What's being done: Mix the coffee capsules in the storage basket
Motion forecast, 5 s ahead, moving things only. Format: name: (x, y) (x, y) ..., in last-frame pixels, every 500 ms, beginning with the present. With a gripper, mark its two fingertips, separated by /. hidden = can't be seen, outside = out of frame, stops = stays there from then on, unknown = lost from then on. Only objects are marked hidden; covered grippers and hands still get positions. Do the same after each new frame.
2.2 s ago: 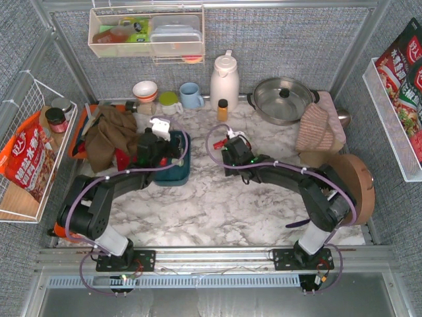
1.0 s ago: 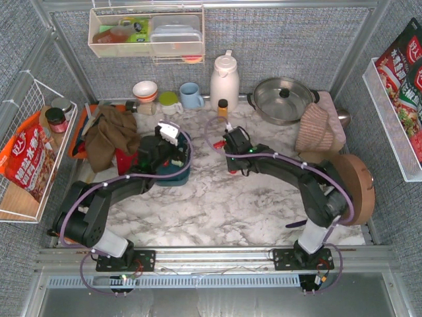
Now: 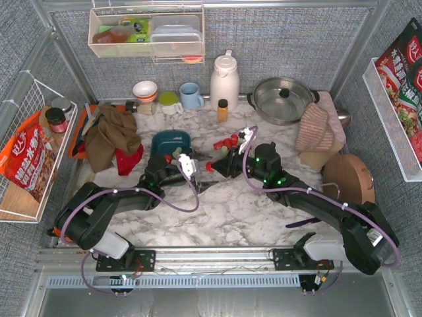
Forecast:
red coffee capsule: (210, 166) (207, 168) (195, 148) hidden hidden hidden hidden (173, 153) (173, 153) (173, 153) hidden
pale green coffee capsule: hidden hidden hidden hidden (246, 156) (245, 156) (228, 160) (211, 163) (206, 165) (202, 160) (190, 156)
robot's left gripper: (213, 159)/(219, 182) (213, 163)/(217, 174) (196, 147)/(202, 154) (168, 139)/(187, 146) (167, 137)/(186, 144) (170, 135)/(189, 143) (200, 151)/(211, 171) (208, 158)/(216, 181) (209, 162)/(215, 178) (209, 162)/(213, 174) (181, 139)/(190, 145)
robot's right gripper: (212, 164)/(215, 162) (209, 166)/(213, 164) (221, 157)/(232, 154) (242, 161)/(257, 162) (247, 164)/(259, 167) (250, 164)/(255, 166) (226, 162)/(230, 161) (206, 168)/(210, 166) (204, 170)/(208, 168) (204, 168)/(211, 164) (232, 154)/(245, 153)

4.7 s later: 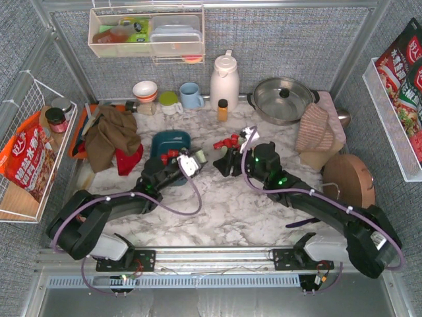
pale green coffee capsule: (200, 157) (184, 155) (183, 157) hidden hidden hidden hidden hidden hidden (183, 158) hidden
pale green coffee capsule: hidden hidden hidden hidden hidden (218, 158) (210, 161) (209, 159) hidden hidden hidden
robot's left gripper: (202, 151)/(209, 161) (171, 139)/(185, 145) (167, 137)/(186, 144) (172, 135)/(189, 144) (187, 141)/(202, 156) (202, 151)/(212, 172) (209, 159)/(213, 170) (206, 156)/(209, 162) (180, 142)/(185, 146) (168, 138)/(186, 146) (168, 134)/(186, 141)
robot's right gripper: (214, 161)/(224, 158) (236, 155)/(249, 155) (239, 158)/(252, 157) (242, 157)/(251, 156) (237, 155)/(245, 155) (212, 160)/(218, 157) (206, 164)/(212, 161) (206, 162)/(216, 156) (235, 152)/(250, 152) (233, 159)/(248, 159) (233, 160)/(246, 160)

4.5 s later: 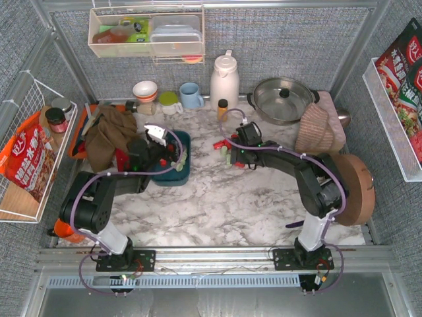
red coffee capsule: (239, 164) hidden hidden hidden hidden (202, 166) (202, 163) (187, 145) (173, 155) stops
robot's left gripper: (168, 138)/(186, 146) (168, 133)/(186, 141) (176, 135)/(193, 146) (203, 152)/(212, 173) (208, 155)/(216, 178) (209, 157)/(214, 172) (209, 158)/(212, 168) (189, 142)/(196, 149) (167, 134)/(183, 146) (167, 125)/(183, 136) (162, 121)/(180, 126)
robot's right gripper: (233, 159)/(248, 159) (234, 160)/(246, 160) (236, 161)/(246, 161) (216, 156)/(224, 154) (204, 160)/(210, 157) (200, 164)/(205, 160) (200, 163)/(207, 159) (217, 151)/(230, 148) (222, 159)/(235, 157) (227, 161)/(236, 159) (228, 161)/(236, 159)

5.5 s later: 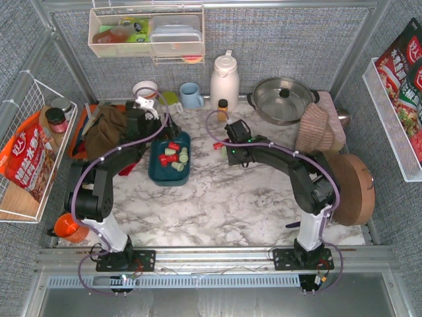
pale green coffee capsule: hidden (224, 160) (216, 160) (207, 160) (206, 160) (206, 160) (203, 157) hidden hidden hidden hidden
robot's left gripper: (164, 129)/(181, 128) (182, 143)/(199, 155) (205, 153)/(216, 174) (203, 150)/(215, 172) (205, 153)/(215, 173) (207, 157)/(212, 168) (204, 154)/(211, 165) (190, 138)/(200, 146) (168, 131)/(179, 131) (161, 139)/(172, 139) (157, 141)/(169, 140)
robot's right gripper: (231, 161)/(236, 160) (225, 162)/(231, 161) (210, 163)/(214, 160) (204, 165)/(208, 162) (202, 165)/(206, 163) (202, 166)/(206, 164) (212, 161)/(223, 156) (230, 154)/(252, 150) (231, 154)/(253, 150) (228, 156)/(250, 151) (227, 156)/(249, 152)

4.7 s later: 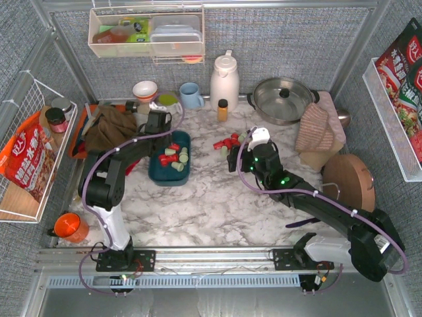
pale green coffee capsule: hidden hidden hidden hidden (247, 154) (247, 154) (247, 154) (225, 160) (214, 164) (210, 165) (206, 157)
robot's left gripper: (159, 140)/(169, 140) (157, 139)/(172, 138) (154, 129)/(175, 129) (162, 125)/(183, 127) (167, 126)/(188, 131) (169, 127)/(190, 131) (171, 127)/(192, 133) (202, 149)/(212, 170) (208, 155)/(215, 177) (210, 161)/(214, 172) (205, 154)/(210, 163)
robot's right gripper: (228, 156)/(250, 152) (229, 156)/(251, 152) (241, 155)/(262, 155) (254, 152)/(269, 154) (254, 150)/(266, 152) (257, 152)/(264, 153) (260, 148)/(265, 149) (227, 158)/(230, 157) (210, 165)/(212, 163) (209, 165)/(212, 162) (209, 164)/(219, 157)

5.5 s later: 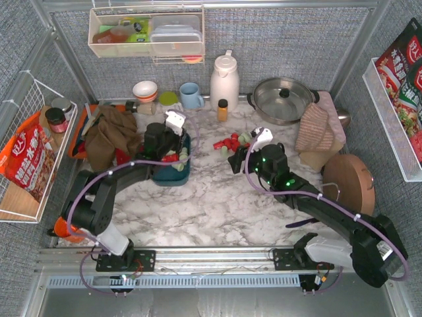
red coffee capsule: hidden hidden hidden hidden hidden hidden (232, 163) (216, 164) (211, 165) (209, 165) (208, 163)
robot's left gripper: (179, 132)/(187, 136) (173, 143)/(189, 150) (167, 128)/(187, 136) (155, 124)/(177, 128) (152, 123)/(174, 124) (153, 124)/(175, 124) (167, 127)/(187, 131) (195, 149)/(209, 167) (205, 153)/(214, 175) (210, 161)/(214, 172) (203, 149)/(208, 158)
robot's right gripper: (228, 158)/(244, 154) (228, 160)/(244, 155) (225, 157)/(241, 153) (233, 151)/(244, 149) (236, 153)/(244, 152) (238, 151)/(244, 150) (233, 160)/(238, 159) (213, 165)/(217, 162) (210, 166)/(214, 163) (207, 167)/(211, 164) (209, 164)/(219, 156)

